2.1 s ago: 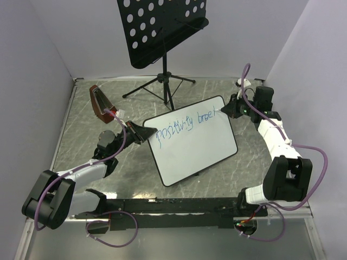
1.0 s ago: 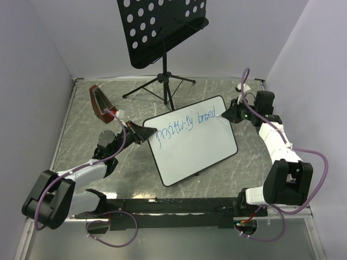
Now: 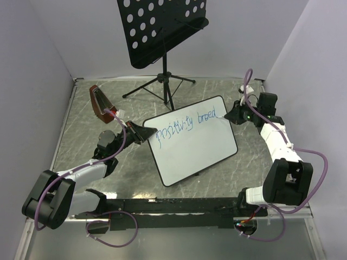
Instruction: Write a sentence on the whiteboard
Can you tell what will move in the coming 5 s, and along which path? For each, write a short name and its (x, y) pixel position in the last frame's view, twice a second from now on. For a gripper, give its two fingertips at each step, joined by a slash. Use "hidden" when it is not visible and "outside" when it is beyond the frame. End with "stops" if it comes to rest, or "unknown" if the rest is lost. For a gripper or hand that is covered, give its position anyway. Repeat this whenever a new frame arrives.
white marker pen: (227, 116) (228, 115) (228, 112) (229, 111) (229, 110) (228, 109) (227, 110) (230, 112) (225, 115) (211, 124) (190, 140)
robot's right gripper: (225, 116)/(226, 115) (226, 114)/(227, 114) (226, 111)/(227, 110) (227, 110)/(228, 109) (228, 110)/(229, 110) (227, 109)/(228, 109) (224, 109)/(225, 108) (228, 112)/(229, 111) (226, 116)/(227, 115) (207, 127)/(207, 126) (188, 141)/(188, 139)

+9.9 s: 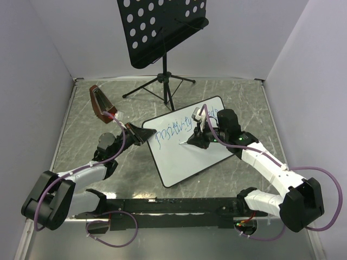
white marker pen: (189, 141) (189, 141) (189, 141) (189, 142) (191, 146) (187, 146) (189, 141) (191, 139) stops
robot's right gripper: (187, 141)/(188, 140) (187, 141)/(188, 140) (187, 141)/(188, 140) (188, 142)/(189, 141) (189, 145)/(190, 144) (184, 151)/(184, 150) (189, 137)/(189, 136) (190, 138)/(190, 137) (190, 136)/(191, 135) (194, 135)/(194, 134) (191, 141)/(191, 140)

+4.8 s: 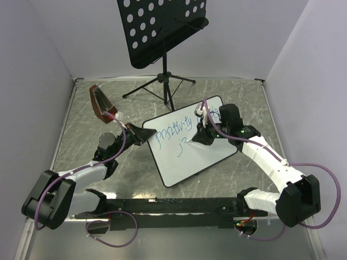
white marker pen: (194, 139) (191, 138) (195, 134) (199, 136) (199, 136) (197, 135) (197, 135) (199, 136) (199, 134) (199, 133) (201, 139)
robot's right gripper: (192, 139)/(193, 138) (189, 137)/(190, 136) (193, 132)/(193, 131) (199, 137)/(199, 136) (198, 135)/(199, 134) (195, 135)/(196, 134) (195, 134)/(196, 133) (197, 137)/(198, 136) (197, 133)/(198, 132) (197, 131)/(198, 130) (199, 139)/(200, 138)

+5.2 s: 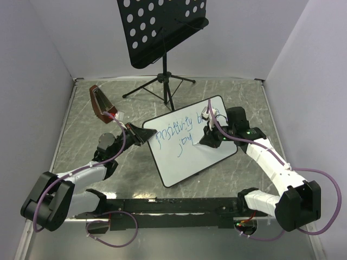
whiteboard: (191, 139) (191, 139) (192, 136) (188, 128) (183, 129) (179, 130) (174, 142) (172, 141) (171, 140) (170, 139) (176, 138)
white marker pen: (201, 142) (197, 144) (213, 124) (219, 120) (220, 121) stops
robot's left gripper: (156, 130)/(156, 130) (156, 130)/(156, 130) (158, 125)/(158, 125) (156, 108)/(157, 108) (151, 107)/(151, 107) (146, 108)/(146, 108) (141, 120)/(141, 120) (140, 114)/(140, 114) (140, 110)/(140, 111) (140, 106)/(140, 106) (149, 107)/(150, 108)
robot's right gripper: (200, 142)/(200, 141) (194, 143)/(194, 142) (212, 119)/(212, 118) (220, 119)/(220, 118) (220, 120)/(221, 119) (220, 121)/(220, 120) stops

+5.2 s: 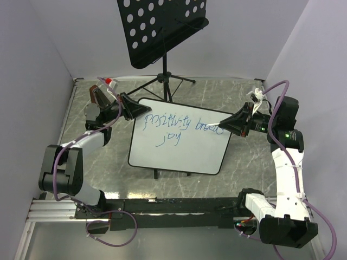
whiteboard: (179, 138) (180, 132) (177, 135) (175, 137) (175, 136) (177, 138) (179, 141) (178, 141) (177, 142) (175, 142) (173, 142)
robot's left gripper: (150, 107)/(150, 107) (150, 97)/(150, 97) (146, 103)/(146, 103) (142, 112)/(142, 112) (143, 110)/(143, 110) (142, 115)/(142, 115) (143, 123)/(143, 124) (137, 128)/(137, 130) (135, 130)/(135, 132) (132, 130)/(132, 133) (131, 130)/(131, 133)

